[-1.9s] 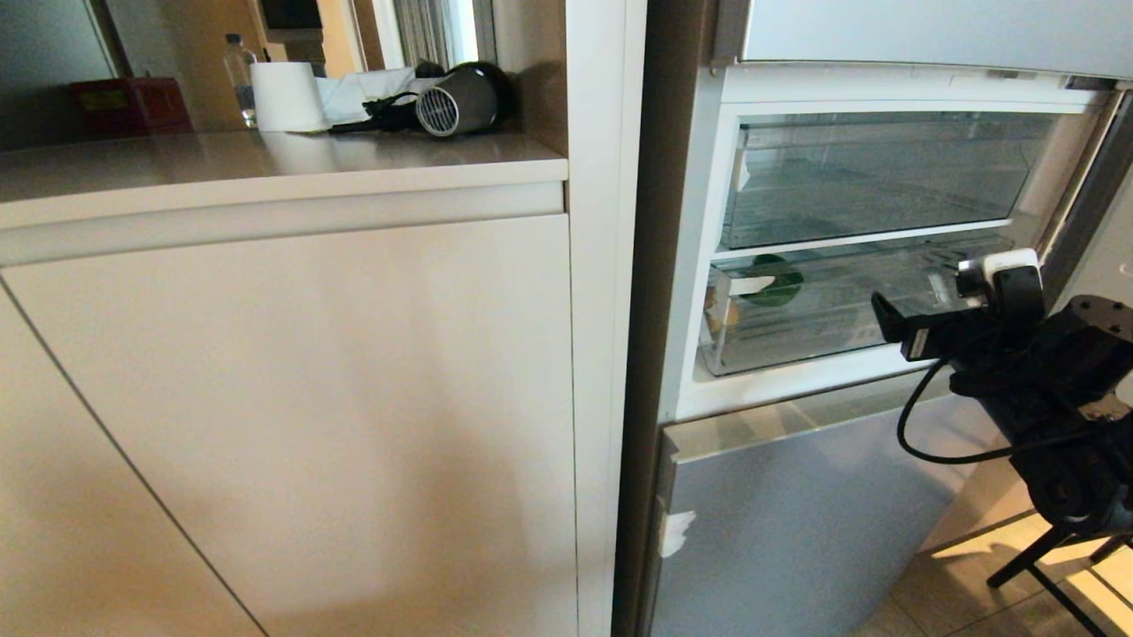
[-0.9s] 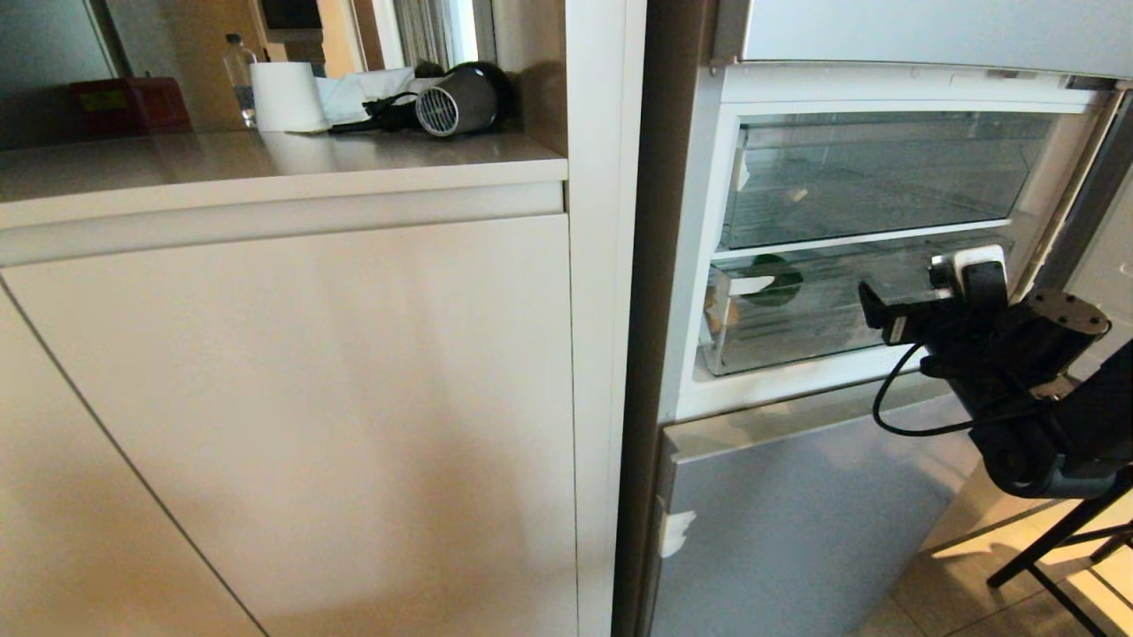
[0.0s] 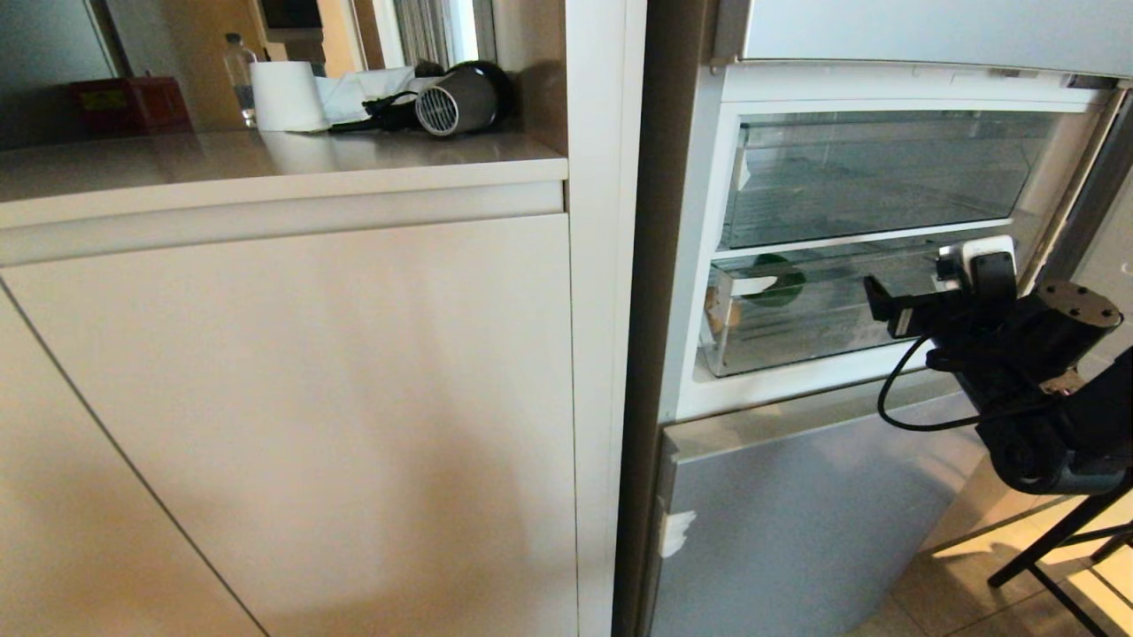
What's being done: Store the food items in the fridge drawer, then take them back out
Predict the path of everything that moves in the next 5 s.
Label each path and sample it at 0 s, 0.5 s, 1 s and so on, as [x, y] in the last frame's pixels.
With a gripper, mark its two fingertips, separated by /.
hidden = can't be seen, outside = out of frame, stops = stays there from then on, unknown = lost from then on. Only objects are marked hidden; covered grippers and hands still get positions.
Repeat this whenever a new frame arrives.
clear plastic fridge drawer: [846, 297] [863, 311] [882, 327] [885, 329] [885, 329] [885, 329] [885, 329] [885, 329] [885, 329] [885, 329] [874, 360]
green bell pepper: [770, 281] [791, 291] [810, 304] [813, 306] [813, 306] [813, 306] [813, 306] [813, 306] [813, 306] [813, 306] [805, 334]
orange-brown bread roll: [719, 311] [731, 324] [745, 339] [747, 341] [747, 341] [747, 341] [747, 341] [747, 341] [747, 341] [747, 341] [742, 371]
robot's right gripper: [872, 270]/[965, 254] [891, 279]/[992, 261] [914, 312]/[1023, 293] [931, 370]/[1045, 349] [998, 423]/outside [1089, 499]/outside outside outside outside stops

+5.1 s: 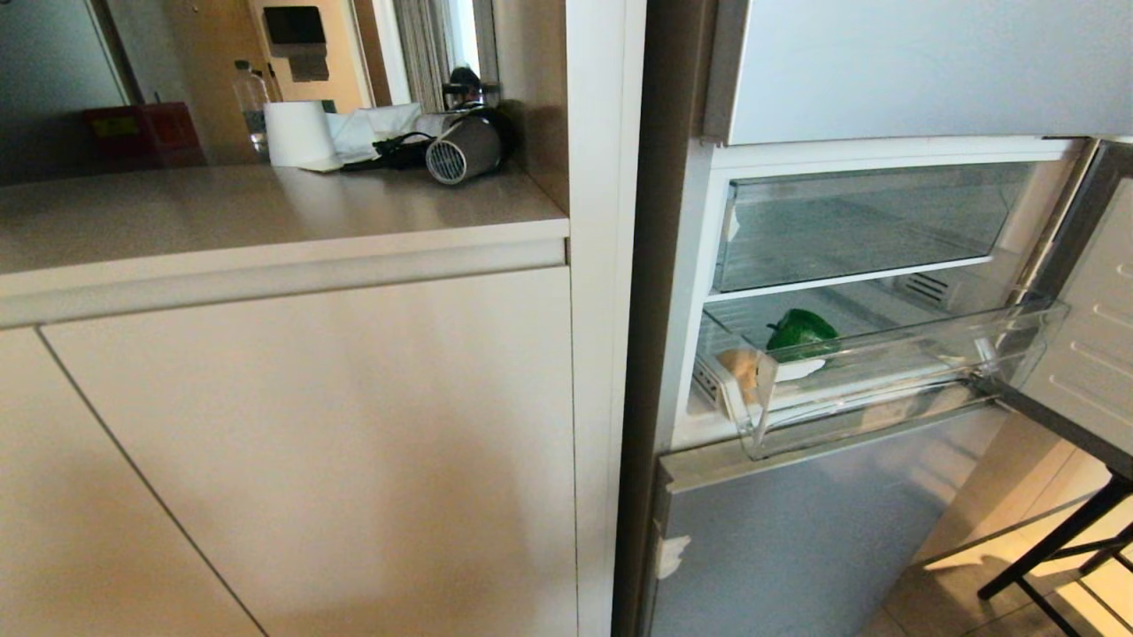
clear plastic fridge drawer: [873, 364] [855, 404] [841, 434] [834, 448] stops
green bell pepper: [804, 338] [792, 377] [783, 405] [778, 418] stops
orange-brown bread roll: [742, 375] [733, 414] [727, 442] [725, 456] stops
robot's right gripper: outside outside outside outside outside outside [1107, 544]/[1109, 543] [928, 458]/[930, 458] [874, 438]/[875, 438] [849, 423]/[850, 423] [845, 408]/[846, 408]

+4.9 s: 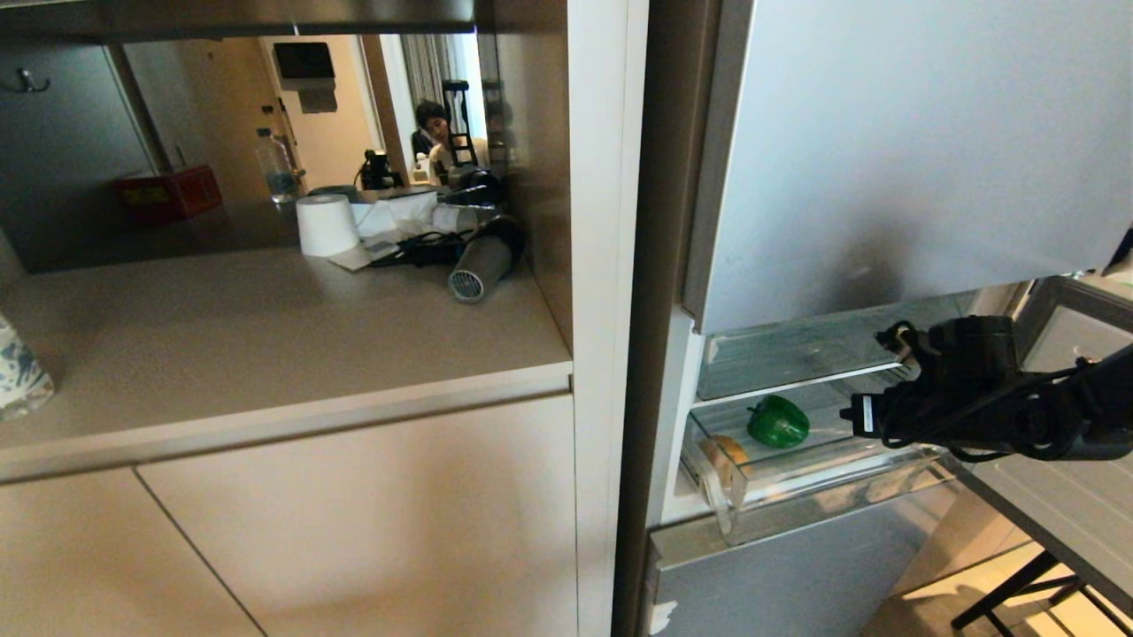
clear plastic fridge drawer: [832, 453] [833, 454] [850, 471] [861, 482] [872, 494] [875, 497] [875, 497] [879, 502] stops
green bell pepper: [775, 423] [777, 424] [797, 441] [810, 455] [823, 469] [827, 472] [827, 472] [832, 477] [839, 483] stops
orange-brown bread roll: [724, 462] [725, 463] [743, 483] [755, 500] [767, 517] [770, 522] [770, 522] [775, 528] [781, 536] stops
robot's right gripper: [845, 408]/[847, 409] [842, 414]/[844, 415] [851, 441]/[853, 441] [866, 464]/[867, 464] [886, 479]/[887, 479] [897, 460]/[898, 460] [900, 467]/[902, 467] [915, 483]/[917, 483] [930, 504]/[932, 504] [941, 500]/[943, 500] [931, 468]/[933, 468]

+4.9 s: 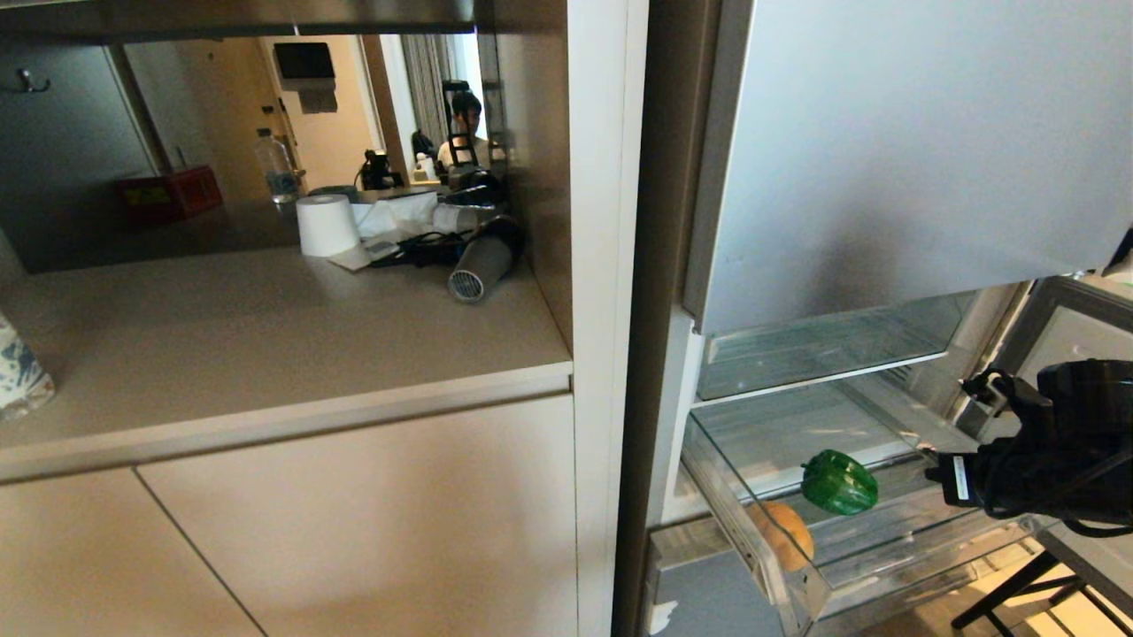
robot's right gripper: [929, 468]/[931, 468] [984, 470]/[986, 470] [1124, 549]/[1127, 548] outside outside outside outside outside outside outside outside

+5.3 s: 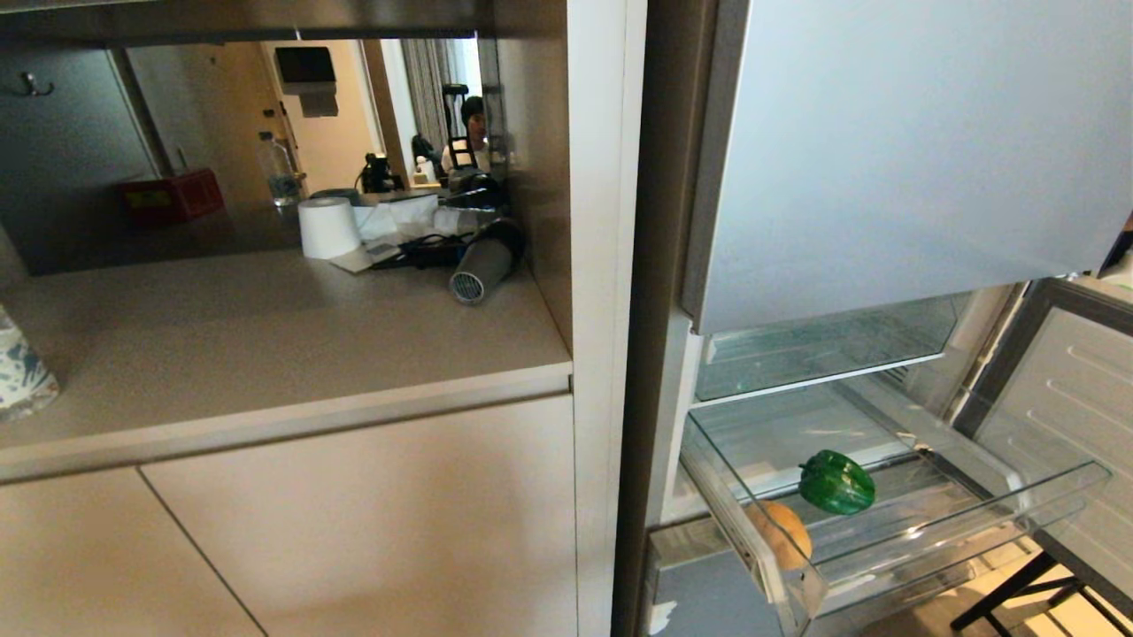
robot's right gripper: outside [998, 441]/[1000, 441] [906, 431]/[908, 431] [871, 437]/[891, 438] [838, 444]/[889, 445] [823, 441]/[883, 444] [814, 452]/[876, 453] [807, 465]/[870, 465] [802, 473]/[864, 473] [799, 474]/[861, 475] [801, 476]/[856, 476]

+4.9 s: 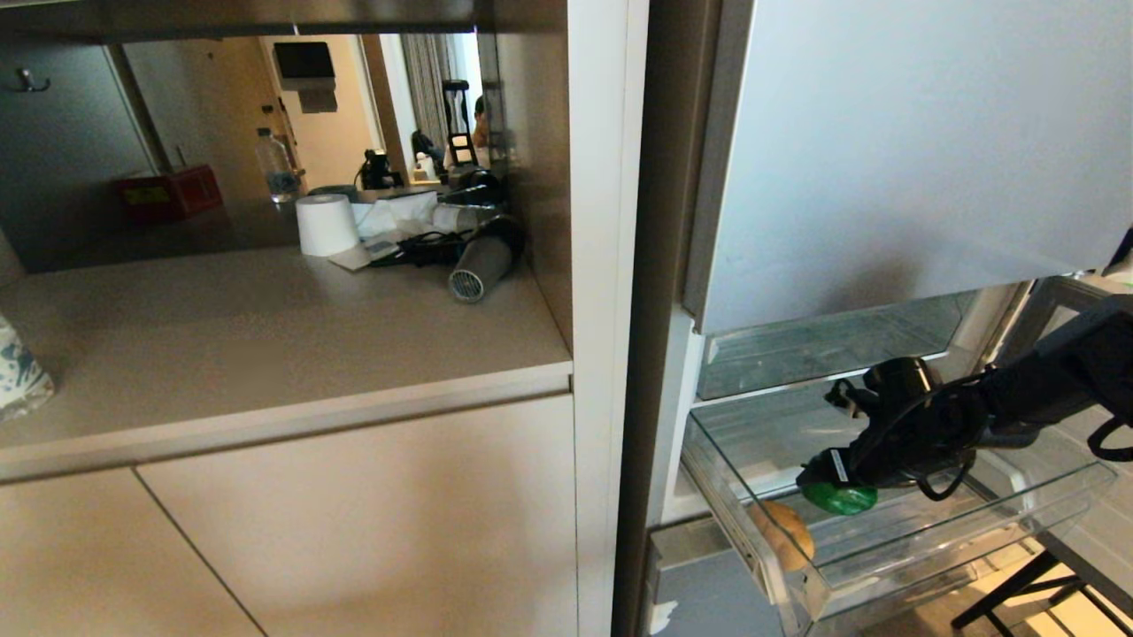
clear plastic fridge drawer: [885, 508] [885, 508] [885, 508] [885, 508] [885, 508] [885, 508] [893, 511] [962, 545] [1053, 598] [1087, 616] [1087, 616]
green bell pepper: [839, 483] [840, 482] [855, 464] [873, 455] [888, 457] [926, 481] [978, 529] [1012, 545] [1030, 561] [1025, 541] [858, 407]
orange-brown bread roll: [781, 536] [781, 536] [781, 536] [781, 536] [781, 536] [781, 536] [786, 538] [814, 547] hidden hidden hidden
robot's right gripper: [799, 476]/[858, 476] [805, 476]/[853, 476] [817, 458]/[868, 458] [831, 448]/[885, 446] [839, 449]/[895, 443] [883, 479]/[945, 466] [933, 526]/[987, 498] [964, 539]/[1019, 506] [975, 557]/[1030, 519] [981, 544]/[1016, 482] [826, 413]/[859, 373]

